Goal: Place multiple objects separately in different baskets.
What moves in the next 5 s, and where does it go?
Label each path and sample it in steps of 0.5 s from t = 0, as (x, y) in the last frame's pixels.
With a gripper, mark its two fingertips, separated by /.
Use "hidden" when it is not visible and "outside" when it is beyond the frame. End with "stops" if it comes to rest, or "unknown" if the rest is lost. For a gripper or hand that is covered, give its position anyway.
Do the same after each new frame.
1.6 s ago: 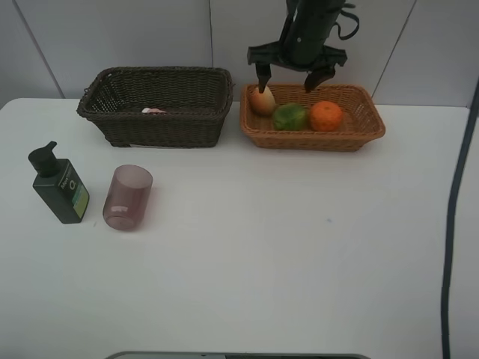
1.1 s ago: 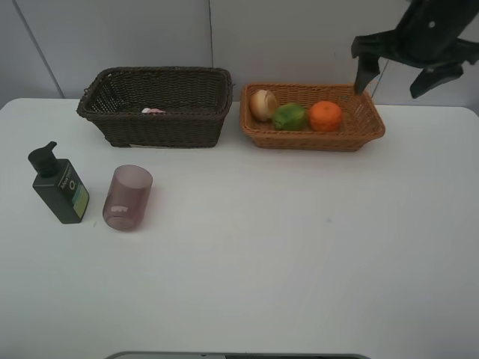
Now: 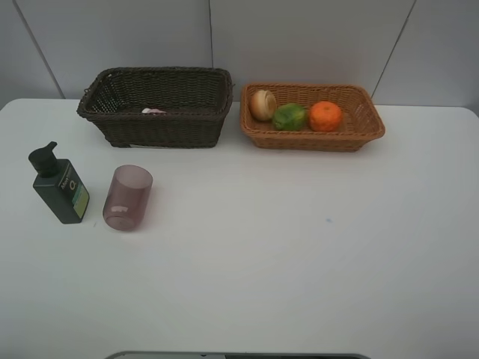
left gripper: outside outside outside outside outside outside outside outside (0, 154)/(57, 152) (10, 161)/(68, 159) (26, 175)/(82, 172)

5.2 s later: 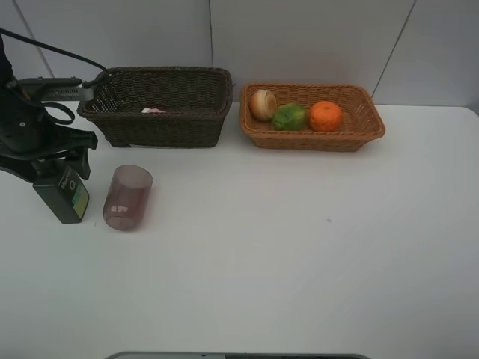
dark green pump bottle: (60, 187) (60, 187) (60, 187) (55, 156) (88, 56) (131, 72) (175, 87) (197, 95) (200, 94) stops
left gripper: (34, 182)/(87, 179) (43, 180)/(74, 179) (43, 180)/(74, 179) (35, 148)/(69, 146) (67, 44)/(102, 43) (114, 63)/(143, 60) (162, 82)/(185, 78) (174, 82)/(202, 78) (156, 65)/(198, 64) (120, 107)/(171, 103) (87, 176)/(144, 169)

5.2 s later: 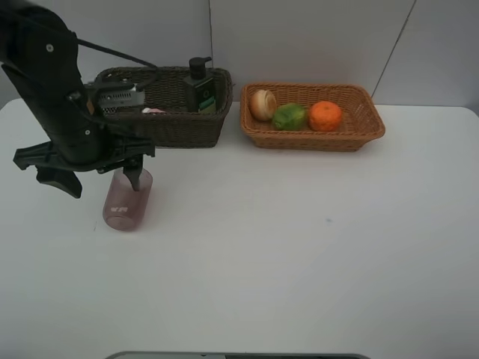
translucent pink cup: (127, 197) (127, 197) (127, 197) (127, 197) (127, 198) (127, 198) (126, 180) (125, 102) (134, 65) (143, 53) (152, 72)
left gripper: (78, 197)/(137, 190) (92, 198)/(147, 191) (92, 191)/(145, 186) (102, 198)/(151, 194) (105, 206)/(152, 204) (109, 205)/(151, 203) (109, 187)/(151, 185) (108, 107)/(150, 105) (128, 75)/(154, 66) (136, 59)/(154, 47) (132, 65)/(150, 54)

